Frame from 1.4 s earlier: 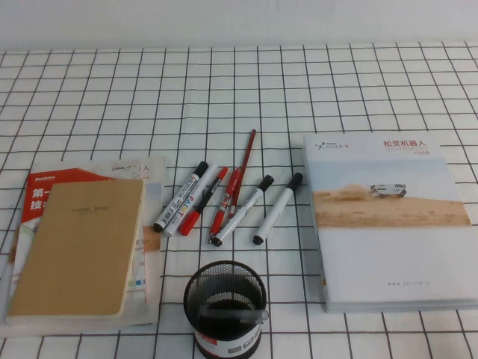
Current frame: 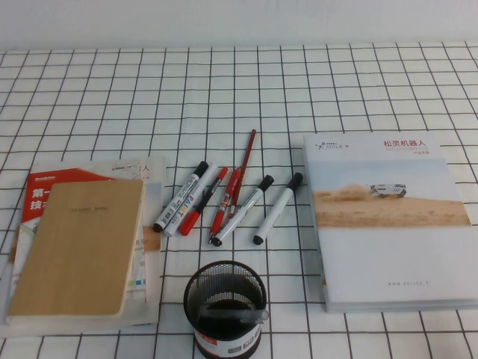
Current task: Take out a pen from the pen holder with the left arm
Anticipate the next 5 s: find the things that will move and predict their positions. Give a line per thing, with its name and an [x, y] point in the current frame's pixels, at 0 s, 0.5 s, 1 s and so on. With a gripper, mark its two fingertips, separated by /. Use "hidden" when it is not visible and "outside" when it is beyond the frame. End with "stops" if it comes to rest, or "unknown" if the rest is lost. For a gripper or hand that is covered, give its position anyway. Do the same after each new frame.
black robot gripper: outside outside outside outside [60, 240]/[66, 253] [151, 285]/[164, 307] [188, 284]/[221, 340] [211, 291]/[242, 356] [209, 277]/[246, 349] [205, 292]/[233, 358] [264, 302]/[288, 358]

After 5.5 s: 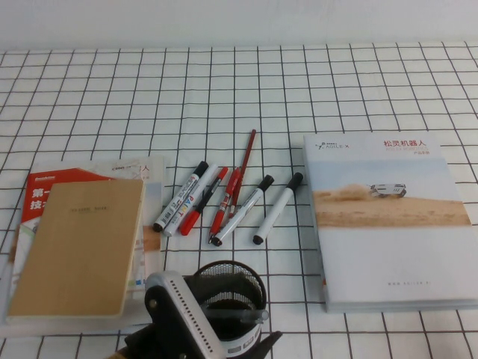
silver-grey pen: [232, 315] [230, 314] [227, 310] [227, 310] [226, 306] [230, 308] [232, 310] [232, 310] [232, 309] [234, 306] [230, 295]
black mesh pen holder: [226, 311] [225, 310] [221, 307] [223, 308] [223, 308] [223, 308] [223, 308] [223, 308] [223, 308] [226, 318] [226, 323]
black robot gripper: [243, 276]/[282, 333] [250, 268]/[284, 313] [256, 281]/[277, 304] [268, 286]/[279, 303] [267, 274]/[280, 293] [261, 267]/[286, 302] [258, 266]/[290, 309] [263, 273]/[291, 310] [271, 275]/[288, 298] [274, 277]/[285, 291] [270, 257]/[281, 270]

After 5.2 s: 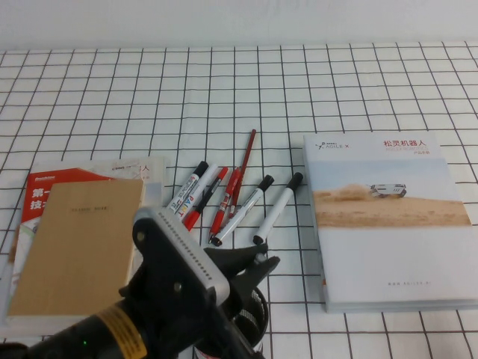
silver-grey pen: [228, 290] [237, 255] [169, 213] [204, 197] [236, 199] [246, 211] [255, 218] stops
black robot gripper: [267, 247]/[279, 260] [296, 188]/[308, 203] [213, 145]/[226, 153] [244, 137]/[256, 143] [261, 159]/[272, 165] [264, 179]/[275, 185] [266, 182]/[286, 191] [232, 131]/[257, 144] [184, 130]/[210, 143] [137, 176]/[163, 184] [128, 179]/[157, 187]

